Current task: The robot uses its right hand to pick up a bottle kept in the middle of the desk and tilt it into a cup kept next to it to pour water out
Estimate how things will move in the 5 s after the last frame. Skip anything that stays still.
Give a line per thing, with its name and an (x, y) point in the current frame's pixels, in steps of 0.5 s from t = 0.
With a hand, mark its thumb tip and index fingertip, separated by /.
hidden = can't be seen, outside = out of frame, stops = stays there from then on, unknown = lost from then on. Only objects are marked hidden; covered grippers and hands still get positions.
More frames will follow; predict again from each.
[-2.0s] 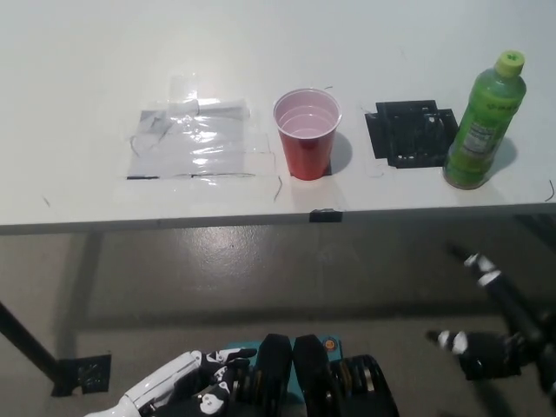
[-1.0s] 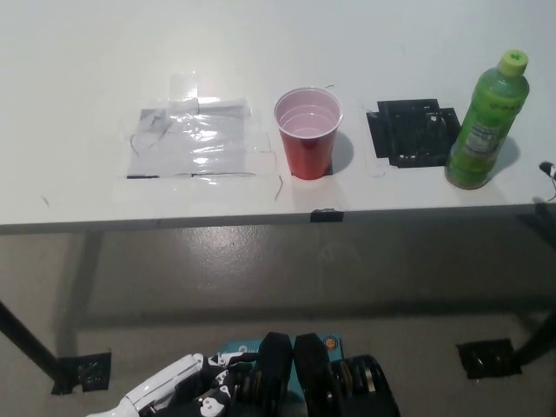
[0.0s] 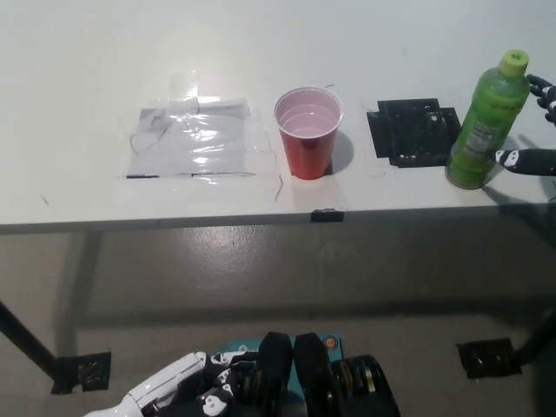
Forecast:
green tea bottle: (486, 123) (481, 121) (470, 116) (463, 114) (448, 122) (479, 101) (486, 70) (437, 84) (400, 103) (398, 107) (387, 95)
left robot hand: (234, 374)/(260, 354) (237, 375)/(262, 357) (239, 377)/(265, 359) (243, 380)/(268, 363) (246, 382)/(271, 366) stops
right robot hand: (490, 156)/(527, 77) (478, 156)/(515, 90) (450, 132)/(491, 64) (439, 136)/(476, 87) (424, 152)/(458, 108) (447, 124)/(486, 98) (460, 90)/(495, 63) (431, 109)/(445, 65) (405, 129)/(405, 79) (407, 132)/(401, 85) (400, 117)/(386, 68)

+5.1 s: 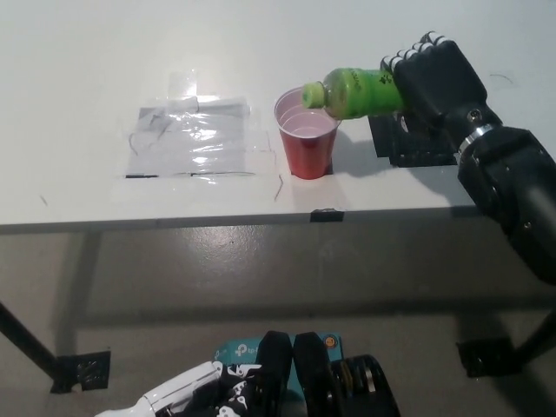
green tea bottle: (385, 91) (394, 93) (400, 71) (407, 59) (418, 61) (417, 60) (401, 103) (401, 133) (407, 124) (400, 120) (398, 118)
left robot hand: (248, 384)/(274, 367) (248, 384)/(274, 367) (248, 384)/(274, 367) (248, 384)/(274, 367) (249, 385)/(274, 368) (249, 386)/(274, 371) (250, 389)/(275, 374) (250, 394)/(277, 379) (251, 400)/(277, 386) stops
right robot hand: (399, 113)/(382, 63) (412, 110)/(391, 64) (419, 88)/(392, 44) (420, 78)/(392, 37) (429, 80)/(402, 40) (431, 80)/(407, 35) (403, 127)/(406, 79) (386, 157)/(413, 114) (385, 147)/(419, 113) (378, 145)/(412, 109) (377, 144)/(409, 108)

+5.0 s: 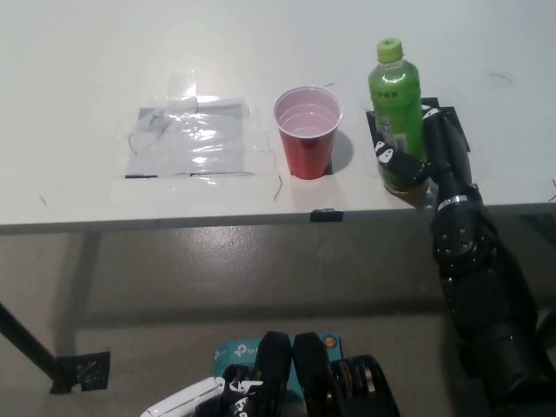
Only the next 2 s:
green tea bottle: (398, 118) (418, 120) (411, 119) (424, 122) (441, 124)
left robot hand: (251, 400)/(277, 386) (250, 401)/(276, 387) (249, 401)/(275, 387) (246, 401)/(272, 387) (240, 398)/(266, 383)
right robot hand: (377, 144)/(409, 108) (390, 142)/(432, 111) (372, 146)/(434, 88) (388, 155)/(455, 91) (406, 194)/(469, 122)

